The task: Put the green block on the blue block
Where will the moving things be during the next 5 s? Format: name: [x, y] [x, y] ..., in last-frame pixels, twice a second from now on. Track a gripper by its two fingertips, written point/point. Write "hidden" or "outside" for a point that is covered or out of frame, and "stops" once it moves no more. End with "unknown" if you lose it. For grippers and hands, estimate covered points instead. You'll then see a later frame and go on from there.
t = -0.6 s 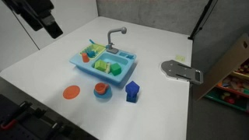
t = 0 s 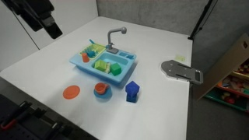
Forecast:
gripper: [57, 38]/[40, 32] [62, 36]/[44, 30] [79, 31]/[62, 26] [94, 33]/[79, 28] [99, 46]/[87, 40] [100, 51]/[89, 45] [105, 53]/[94, 47] [114, 57]/[105, 51] [118, 65]/[111, 59] [119, 69]/[111, 63] [120, 68]/[112, 62]

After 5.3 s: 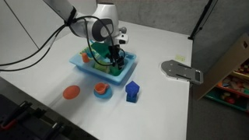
green block: [116, 69] [116, 70] [117, 65] [120, 54] [128, 62] [135, 69] [138, 75] [133, 79] [132, 82] stops
gripper: [120, 69]/[112, 63] [119, 71]/[113, 66] [120, 65]/[116, 61] [123, 54]/[119, 50] [137, 58]/[132, 53] [145, 69]/[139, 63] [142, 81]/[135, 75] [138, 82]/[131, 76] [137, 82]/[130, 77] [138, 85]/[130, 80] [140, 77]/[128, 69]

